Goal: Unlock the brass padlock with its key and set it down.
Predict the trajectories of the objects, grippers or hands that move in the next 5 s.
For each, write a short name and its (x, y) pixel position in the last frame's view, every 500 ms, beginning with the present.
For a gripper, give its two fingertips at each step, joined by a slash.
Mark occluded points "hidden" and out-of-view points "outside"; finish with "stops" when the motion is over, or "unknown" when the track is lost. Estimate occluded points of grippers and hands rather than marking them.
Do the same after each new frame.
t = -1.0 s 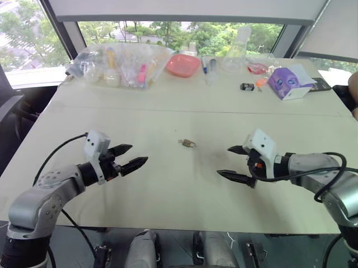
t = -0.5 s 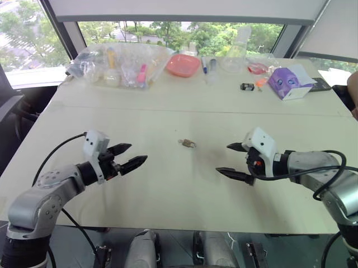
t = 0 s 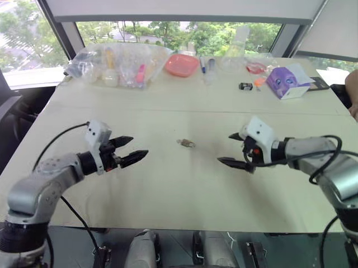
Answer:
brass padlock with key: (187, 143) (187, 142) (187, 142) (172, 121) (168, 114) (167, 116) (166, 119) (166, 113) (167, 104) stops
left gripper: (134, 138)/(149, 151) (136, 137)/(148, 154) (138, 137)/(149, 156) (148, 119)/(159, 131) (157, 109)/(163, 115) (161, 111)/(163, 114) (161, 115)/(162, 117) (157, 113)/(159, 117) (156, 104)/(161, 111) (164, 99)/(167, 104) (165, 101)/(167, 104)
right gripper: (228, 137)/(217, 159) (207, 132)/(198, 151) (185, 138)/(180, 152) (170, 116)/(168, 124) (165, 109)/(162, 117) (164, 110)/(162, 119) (163, 114)/(161, 123) (163, 108)/(161, 117) (165, 98)/(163, 109) (164, 97)/(162, 111) (168, 92)/(162, 111)

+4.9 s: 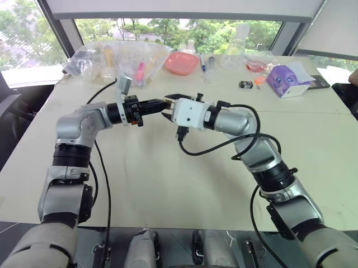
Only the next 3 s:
brass padlock with key: (169, 104) (166, 103) (166, 106) (168, 108) (169, 110) (192, 134) (191, 140)
left gripper: (166, 101)/(168, 104) (162, 100)/(164, 103) (164, 103)/(166, 106) (165, 104)/(168, 107) (167, 106)/(169, 108) (191, 129)/(192, 132) (193, 133)/(192, 137)
right gripper: (164, 96)/(161, 113) (184, 75)/(167, 103) (187, 74)/(167, 99) (198, 87)/(181, 111) (209, 99)/(195, 123) (218, 130)/(206, 154) (220, 131)/(207, 155)

